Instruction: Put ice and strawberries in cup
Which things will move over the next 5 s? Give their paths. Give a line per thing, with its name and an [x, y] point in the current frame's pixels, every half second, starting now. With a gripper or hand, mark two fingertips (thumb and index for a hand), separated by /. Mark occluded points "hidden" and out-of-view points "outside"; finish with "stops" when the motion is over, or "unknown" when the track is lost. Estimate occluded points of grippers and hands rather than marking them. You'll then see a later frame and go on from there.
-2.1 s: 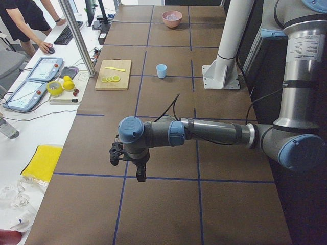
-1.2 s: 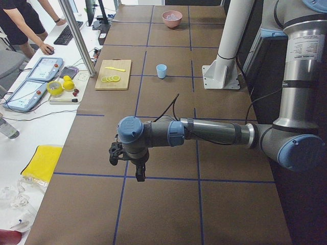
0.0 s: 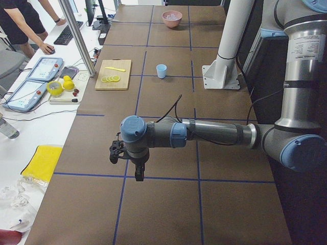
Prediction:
clear ice cube: [171, 18] [171, 18] [171, 18] [171, 18] [171, 18] [171, 18] [170, 18] [170, 17] [167, 16] [161, 15] [155, 13]
hand on the left: [53, 47]/[54, 49] [57, 40]/[59, 42] [61, 32]/[65, 35] [66, 25]/[70, 27] [58, 37]/[60, 40] [52, 47]/[53, 49] [52, 44]/[54, 46] [53, 38]/[56, 39] [53, 37]/[56, 38] [53, 41]/[55, 42] [53, 44]/[54, 46]
robot's right gripper: [166, 5]/[165, 1] [169, 10]/[167, 6] [170, 13]/[167, 9] [170, 16]/[167, 12] [171, 17]/[168, 13] [171, 18]/[168, 14] [171, 18]/[168, 14] [170, 17]/[169, 16] [169, 16]/[168, 15] [167, 8]/[166, 6] [157, 6]/[156, 5]

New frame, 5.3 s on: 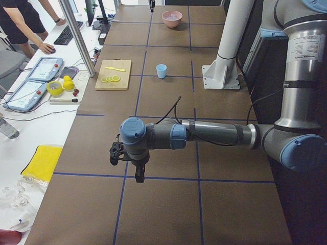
clear ice cube: [152, 12] [156, 32] [161, 52] [162, 62] [162, 67] hidden hidden hidden hidden hidden hidden
robot's left gripper: [142, 179]/[144, 159] [143, 180]/[145, 160] [143, 181]/[145, 161] [143, 181]/[145, 161] [143, 180]/[145, 161] [143, 180]/[144, 161] [142, 179]/[143, 159] [141, 176]/[142, 157] [140, 174]/[143, 155] stops
robot's right gripper: [152, 12]/[151, 11] [156, 32]/[155, 31] [161, 53]/[161, 51] [162, 66]/[162, 64] [162, 68]/[162, 66] [162, 68]/[162, 63] [158, 59]/[159, 52] [157, 38]/[156, 31] [162, 20]/[160, 14] [170, 9]/[166, 4] [174, 10]/[171, 5]

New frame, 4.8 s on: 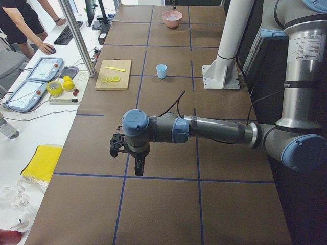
robot's right gripper: [174, 9]/[170, 4] [175, 12]/[172, 7] [175, 13]/[172, 9] [175, 14]/[173, 11] [174, 16]/[172, 13] [175, 17]/[173, 15] stops

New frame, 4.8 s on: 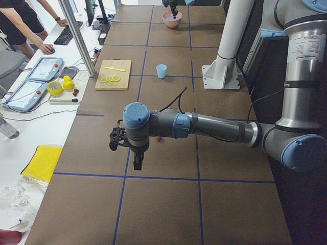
clear ice cube: [175, 18] [169, 17] [163, 15] [160, 23] [161, 39] [162, 56] [162, 65] [162, 65] hidden hidden hidden
robot's right gripper: [175, 18]/[174, 17] [173, 11]/[173, 10] [163, 9]/[162, 8] [159, 25]/[158, 24] [157, 51]/[156, 49] [161, 63]/[160, 61] [162, 65]/[161, 63] [162, 66]/[161, 61] [162, 66]/[161, 60] [161, 61]/[160, 55] [159, 42]/[159, 35]

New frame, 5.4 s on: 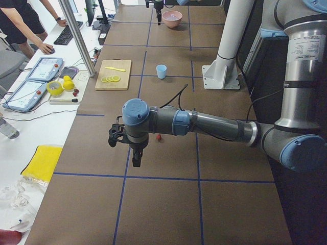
robot's left gripper: [138, 164]/[141, 145] [141, 159]/[144, 140] stops
robot's right gripper: [159, 26]/[158, 19] [163, 8]/[160, 2] [170, 8]/[166, 3] [172, 11]/[168, 6] [172, 12]/[169, 8] [174, 14]/[170, 10] [175, 16]/[171, 13] stops

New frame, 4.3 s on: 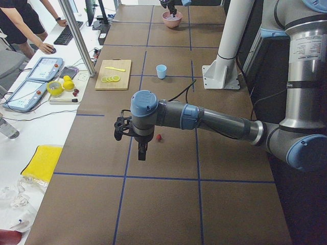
clear ice cube: [174, 17] [173, 16] [172, 16] [167, 14] [161, 13] [157, 18] [158, 39] [160, 57] [160, 63] [159, 67] [160, 68]
robot's right gripper: [174, 16]/[172, 14] [174, 16]/[172, 14] [173, 15]/[172, 14] [169, 10]/[168, 8] [158, 5]/[157, 4] [157, 17]/[156, 16] [159, 39]/[158, 38] [159, 57]/[159, 55] [159, 66]/[159, 64] stops

